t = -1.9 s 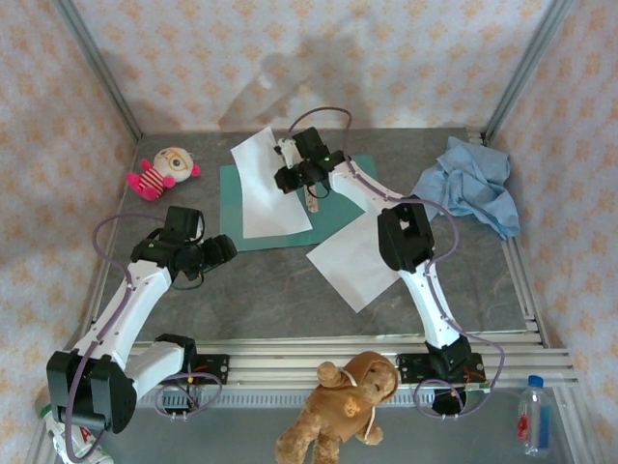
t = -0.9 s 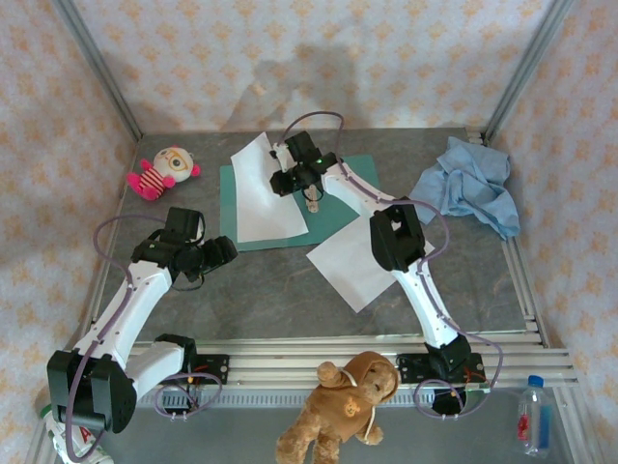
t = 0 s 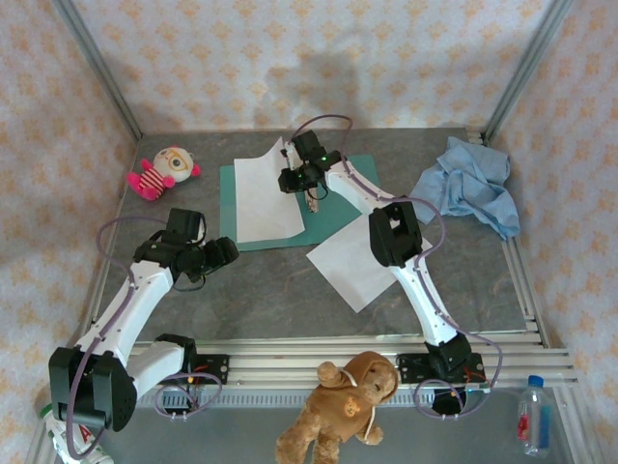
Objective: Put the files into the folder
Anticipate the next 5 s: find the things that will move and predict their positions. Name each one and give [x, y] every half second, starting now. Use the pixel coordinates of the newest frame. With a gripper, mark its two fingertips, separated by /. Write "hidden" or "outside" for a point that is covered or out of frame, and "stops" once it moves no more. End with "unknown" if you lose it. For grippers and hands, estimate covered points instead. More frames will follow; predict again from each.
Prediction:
robot's left gripper: [210, 267]/[233, 254] [209, 258]/[232, 246] [216, 254]/[230, 246] [220, 253]/[232, 247] stops
robot's right gripper: [281, 187]/[284, 186] [282, 188]/[284, 187] [282, 188]/[284, 188] [282, 193]/[284, 193] [280, 199]/[282, 198] [278, 198]/[285, 198] [285, 186]/[289, 186] [285, 187]/[286, 187] [283, 190]/[284, 190] stops

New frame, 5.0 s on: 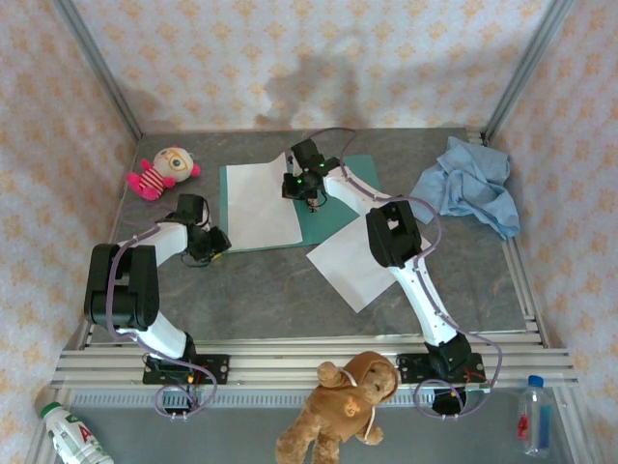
robot's left gripper: [220, 251]/[226, 247] [219, 252]/[224, 249] [220, 252]/[224, 250] [220, 252]/[224, 250] [220, 252]/[224, 250] [220, 252]/[224, 250] [213, 256]/[223, 250] [216, 237]/[221, 234] [227, 237]/[232, 235] stops
robot's right gripper: [285, 195]/[285, 195] [287, 195]/[287, 195] [291, 182]/[291, 182] [286, 191]/[286, 191] [281, 191]/[281, 191] [279, 195]/[279, 195] stops

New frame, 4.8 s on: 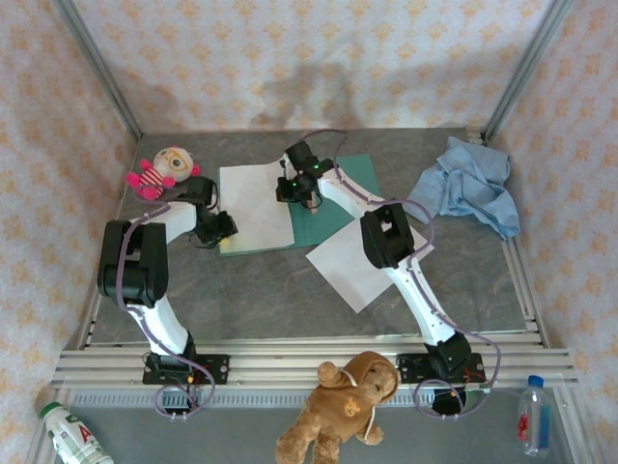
robot's left gripper: [227, 236]/[233, 233] [227, 233]/[233, 229] [230, 207]/[239, 203] [252, 195]/[264, 191] [256, 186]/[269, 182] [253, 192]/[266, 187] [254, 193]/[266, 189] [254, 195]/[266, 191] stops
robot's right gripper: [279, 199]/[279, 199] [275, 200]/[283, 199] [302, 164]/[313, 164] [331, 191]/[341, 192] [334, 196]/[343, 199] stops

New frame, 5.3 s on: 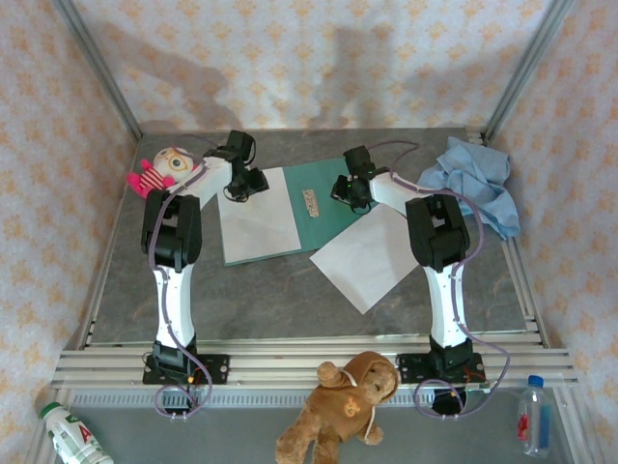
robot's left gripper: [249, 195]/[262, 189] [251, 207]/[265, 202] [251, 241]/[264, 237] [236, 240]/[248, 235] [235, 229]/[247, 224] [279, 202]/[291, 202] [303, 216]/[311, 216] stops
robot's right gripper: [336, 196]/[344, 199] [336, 196]/[344, 199] [335, 197]/[343, 201] [334, 202]/[343, 205] [335, 202]/[343, 206] [346, 196]/[355, 200] [359, 203]/[367, 207] [358, 206]/[366, 210] stops

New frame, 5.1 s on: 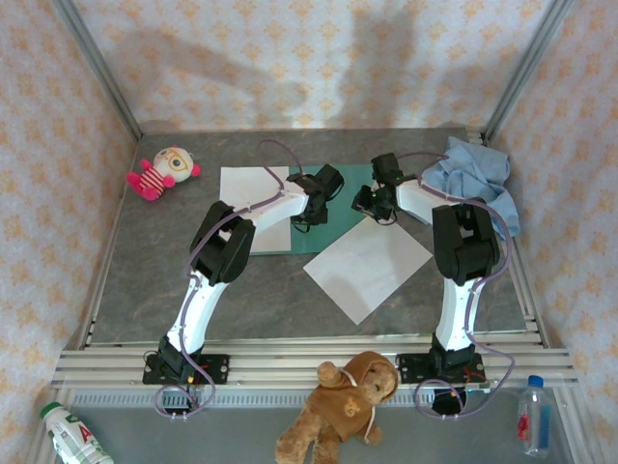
robot's right gripper: [356, 208]/[364, 212] [354, 208]/[362, 212] [353, 211]/[361, 215] [352, 212]/[360, 216] [350, 212]/[358, 216] [350, 212]/[358, 216] [350, 212]/[358, 216] [349, 213]/[356, 216] [348, 213]/[356, 216] [345, 206]/[355, 210] [343, 204]/[351, 207]

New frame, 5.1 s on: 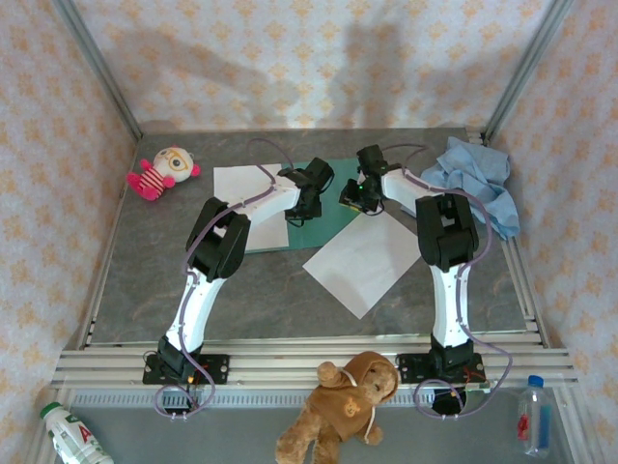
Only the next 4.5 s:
robot's left gripper: [301, 214]/[302, 214] [301, 215]/[302, 215] [302, 216]/[303, 216] [303, 215]/[303, 215] [303, 213]/[303, 213] [296, 203]/[304, 203] [291, 189]/[302, 188] [286, 190]/[297, 189] [290, 202]/[307, 201] [310, 227]/[327, 229]
robot's right gripper: [343, 203]/[351, 207] [343, 204]/[350, 207] [342, 204]/[350, 207] [342, 204]/[350, 208] [342, 204]/[350, 208] [340, 205]/[348, 209] [337, 207]/[345, 210] [336, 206]/[345, 209] [353, 186]/[363, 190] [382, 258]/[391, 264]

